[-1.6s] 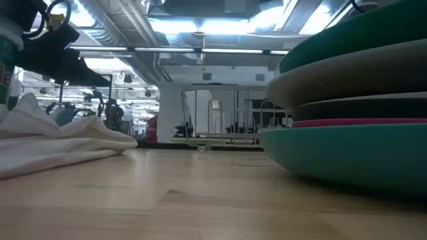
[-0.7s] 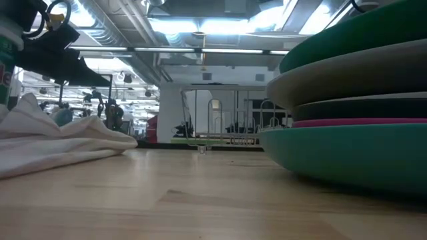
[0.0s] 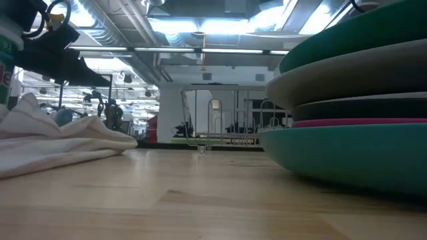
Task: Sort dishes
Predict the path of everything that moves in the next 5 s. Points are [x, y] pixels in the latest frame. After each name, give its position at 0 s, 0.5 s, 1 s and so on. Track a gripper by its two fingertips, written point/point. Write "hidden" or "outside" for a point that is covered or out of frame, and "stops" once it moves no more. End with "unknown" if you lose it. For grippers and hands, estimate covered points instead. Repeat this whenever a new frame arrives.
robot's right gripper: [325, 85]/[326, 90] [325, 85]/[326, 90] [325, 84]/[326, 89] [324, 80]/[325, 86] [335, 26]/[330, 38] [355, 18]/[353, 36] [375, 72]/[379, 87] [404, 91]/[404, 105] [414, 99]/[413, 110] [418, 94]/[416, 106] [415, 81]/[414, 95]

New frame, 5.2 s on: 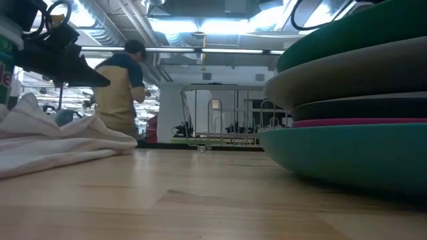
dark green plate: [384, 36] [384, 36] [384, 35] [368, 22] [345, 7] hidden hidden [267, 3] stops
robot's left gripper: [107, 86]/[110, 85] [107, 86]/[110, 85] [107, 86]/[110, 85] [107, 86]/[110, 85] [108, 84]/[111, 83] [111, 8]/[110, 2] outside outside outside outside outside
robot's right gripper: [410, 81]/[410, 95] [406, 91]/[407, 104] [397, 95]/[398, 107] [376, 98]/[376, 100] [346, 76]/[346, 77] [280, 9]/[280, 10] outside [263, 50]/[263, 51] [286, 51]/[286, 53] [289, 48]/[289, 50] [294, 54]/[295, 55]

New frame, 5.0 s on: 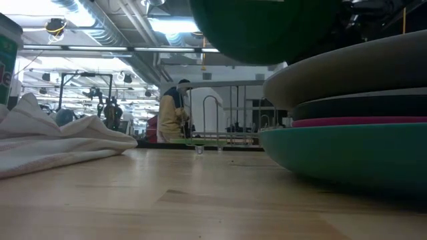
dark green plate: [266, 3] [259, 5] [253, 8] [247, 6] [240, 5] [233, 10] [223, 8] [212, 7] [206, 8] [231, 16] [270, 41]
robot's right gripper: [294, 54]/[295, 55] [295, 53]/[296, 54] [295, 55]/[296, 56] [285, 49]/[289, 56] [269, 51]/[271, 60] [275, 49]/[278, 57] [289, 36]/[294, 43] [283, 44]/[287, 51] [284, 49]/[285, 56] [292, 27]/[290, 34] [300, 33]/[297, 40]

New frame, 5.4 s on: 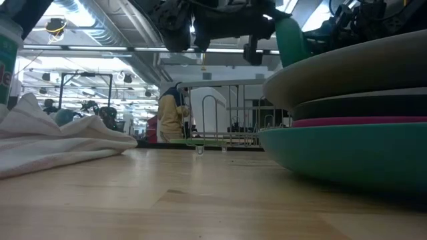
dark green plate: [297, 69] [290, 83] [281, 93] [280, 95] [280, 94] [280, 91] [278, 94] stops
wire dish rack: [244, 115] [244, 115] [232, 115] stops
robot's left gripper: [291, 15]/[291, 15] [288, 37]/[288, 36] [277, 53]/[277, 53] [277, 57]/[280, 52] [280, 56]/[288, 45] [277, 49]/[287, 36] [276, 61]/[287, 50] [272, 68]/[284, 59] [271, 60]/[283, 51] [270, 64]/[283, 54] [267, 57]/[280, 47]
robot's right gripper: [301, 33]/[298, 39] [301, 33]/[298, 39] [297, 45]/[295, 51] [296, 48]/[295, 54] [296, 49]/[295, 55] [296, 49]/[295, 55] [291, 54]/[290, 60] stops

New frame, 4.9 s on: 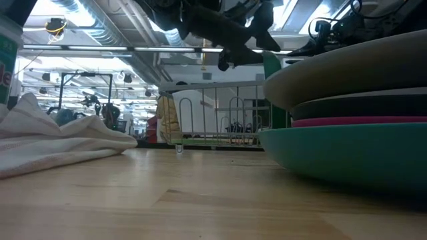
dark green plate: [278, 94] [272, 96] [262, 102] [248, 115] [248, 115] [248, 115] [248, 115] [251, 114] stops
robot's left gripper: [267, 59]/[279, 49] [265, 45]/[277, 35] [262, 43]/[274, 33] [235, 59]/[246, 54] [199, 83]/[198, 88] [204, 87]/[197, 96] [208, 92]/[199, 101] [211, 90]/[203, 99] [221, 82]/[214, 92] [215, 76]/[215, 84] [210, 78]/[224, 70]
robot's right gripper: [288, 54]/[287, 61] [288, 54]/[287, 60] [288, 54]/[287, 61] [288, 58]/[288, 64] [293, 84]/[294, 89] stops

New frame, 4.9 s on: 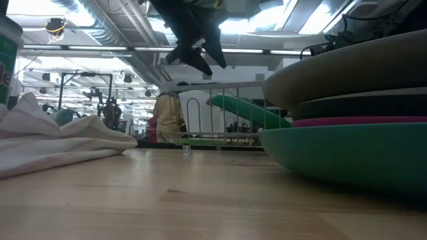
dark green plate: [253, 115] [253, 115] [254, 115] [256, 113] [261, 110] [266, 105] [271, 100] [269, 102] [257, 113] stops
robot's left gripper: [212, 75]/[224, 68] [203, 90]/[218, 80] [205, 101]/[220, 93] [212, 99]/[227, 90] [221, 93]/[234, 83] [227, 87]/[239, 78] [243, 69]/[254, 60] [254, 50]/[263, 43] [246, 62]/[257, 53] [213, 87]/[226, 78] [207, 103]/[222, 95]

